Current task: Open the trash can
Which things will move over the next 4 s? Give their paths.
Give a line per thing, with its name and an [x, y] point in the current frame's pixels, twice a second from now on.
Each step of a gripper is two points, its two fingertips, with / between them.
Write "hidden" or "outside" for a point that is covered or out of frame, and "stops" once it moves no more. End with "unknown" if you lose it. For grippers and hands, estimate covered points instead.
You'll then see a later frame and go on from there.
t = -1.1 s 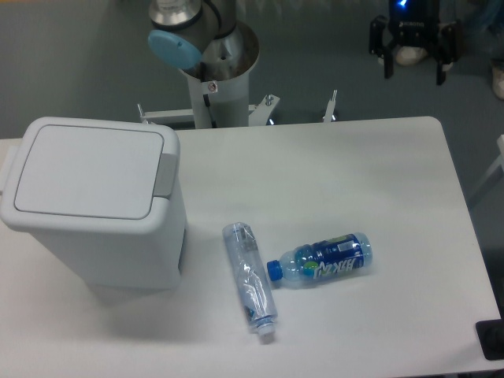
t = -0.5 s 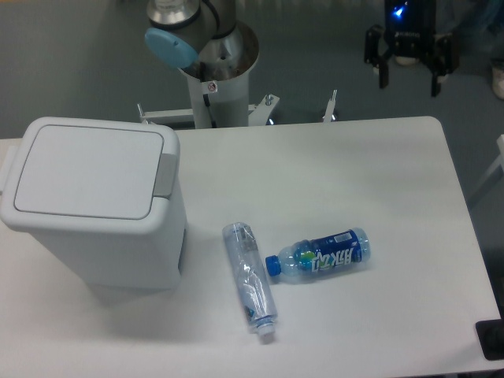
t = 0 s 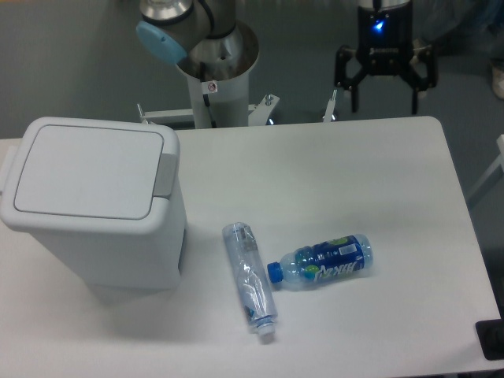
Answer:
white trash can lid: [89, 171] [89, 171] [89, 171] [89, 171] [89, 171] [89, 171] [89, 171] [75, 159] [56, 144]
gripper: [415, 110]/[360, 109] [361, 145]/[303, 146] [289, 168]/[231, 162] [235, 188]/[178, 176] [226, 190]/[170, 177] [226, 191]/[170, 178] [227, 193]/[171, 180] stops

